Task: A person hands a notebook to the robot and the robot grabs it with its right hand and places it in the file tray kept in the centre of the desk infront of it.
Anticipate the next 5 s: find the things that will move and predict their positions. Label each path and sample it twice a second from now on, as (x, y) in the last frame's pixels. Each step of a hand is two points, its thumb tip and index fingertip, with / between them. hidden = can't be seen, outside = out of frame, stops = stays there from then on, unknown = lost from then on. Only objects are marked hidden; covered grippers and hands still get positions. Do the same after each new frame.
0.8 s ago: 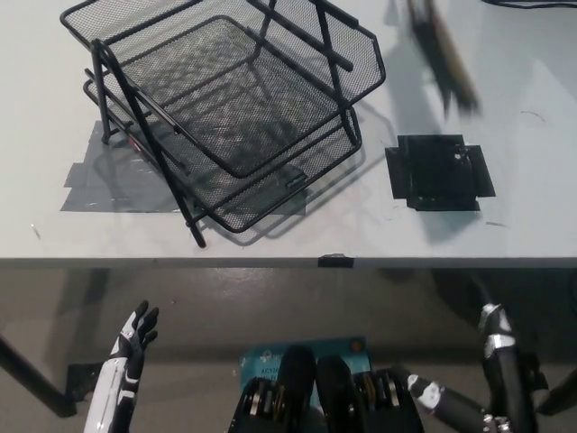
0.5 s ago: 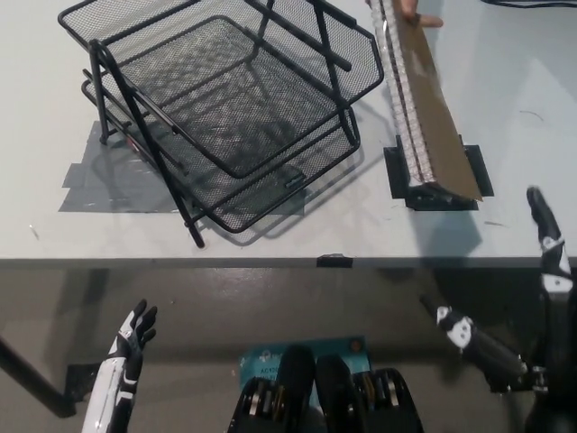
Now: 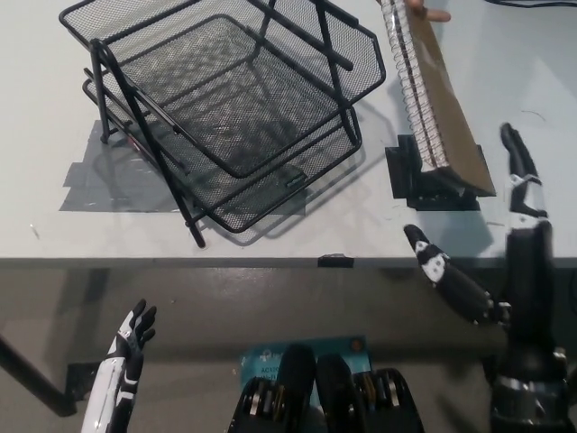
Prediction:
brown spiral notebook: (431, 90) (422, 100) (411, 81) (403, 60) (419, 35) (437, 35) (288, 61) (259, 98) (248, 83) (249, 51) (242, 49)
left robot hand: (138, 353)/(143, 300) (140, 352)/(143, 296) (141, 347)/(145, 292) (142, 343)/(147, 288) (143, 344)/(148, 288) (144, 346)/(149, 290) (146, 349)/(151, 293) (149, 362)/(156, 306) (152, 360)/(159, 304) (155, 359)/(162, 304) (159, 356)/(166, 298)
right robot hand: (408, 226)/(506, 124) (380, 167)/(455, 66) (395, 145)/(442, 83) (411, 121)/(439, 98) (424, 68)/(475, 72) (452, 87)/(491, 61) (385, 124)/(393, 89) (337, 134)/(342, 109) (327, 118)/(328, 91) (316, 85)/(316, 54) (302, 84)/(309, 60)
human hand: (379, 1)/(418, 10) (377, 3)/(420, 27) (362, 1)/(404, 14) (350, 0)/(390, 2) (362, 0)/(400, 6) outside outside outside outside outside outside

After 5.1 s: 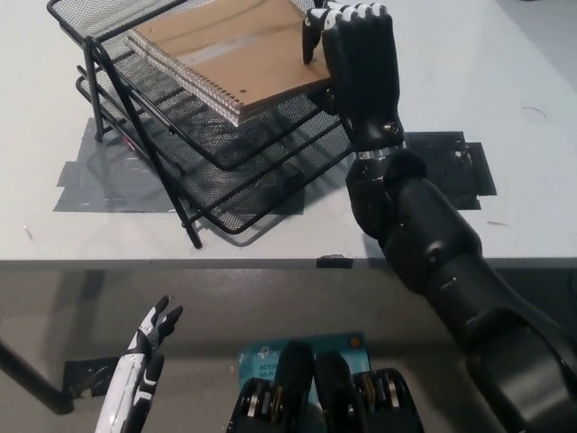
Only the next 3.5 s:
brown spiral notebook: (240, 49) (222, 46) (207, 60) (243, 68) (251, 70) (250, 72) (245, 72) (251, 72)
left robot hand: (160, 355)/(167, 297) (165, 350)/(172, 291) (169, 348)/(176, 290) (179, 343)/(177, 288) (183, 333)/(178, 278) (183, 324)/(180, 270) (176, 320)/(180, 268) (173, 322)/(179, 269)
right robot hand: (298, 85)/(307, 62) (278, 81)/(270, 28) (268, 97)/(269, 2) (328, 105)/(361, 0) (408, 90)/(445, 0) (468, 106)/(522, 31) (433, 237)/(495, 147) (354, 378)/(396, 253)

